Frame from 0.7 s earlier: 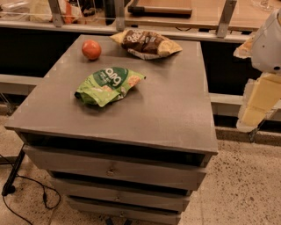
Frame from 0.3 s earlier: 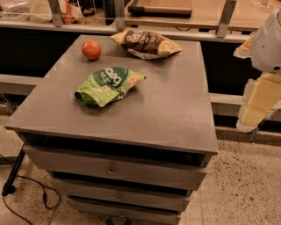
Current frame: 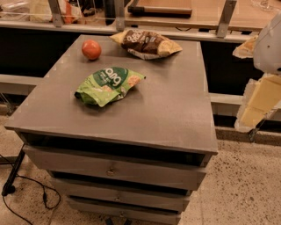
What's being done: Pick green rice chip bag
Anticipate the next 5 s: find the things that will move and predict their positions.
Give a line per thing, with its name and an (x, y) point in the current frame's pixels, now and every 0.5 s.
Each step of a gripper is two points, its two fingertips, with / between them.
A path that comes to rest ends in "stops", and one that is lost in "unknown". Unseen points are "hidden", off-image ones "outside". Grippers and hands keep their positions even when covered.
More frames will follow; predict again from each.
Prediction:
robot gripper: (241, 128)/(234, 54) (212, 134)/(213, 64) (178, 133)/(191, 67) (154, 131)/(176, 67) (145, 126)/(165, 62) (131, 118)/(146, 56) (118, 112)/(128, 55) (114, 111)/(121, 57) (108, 112)/(114, 59) (102, 111)/(108, 65) (97, 107)/(101, 78)

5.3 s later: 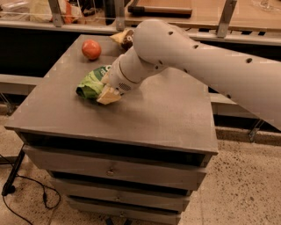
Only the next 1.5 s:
green rice chip bag: (109, 82) (106, 82) (102, 78) (91, 69)
robot gripper: (99, 101)/(102, 81) (98, 100)/(101, 81) (93, 92)/(98, 75) (84, 79)/(90, 64)

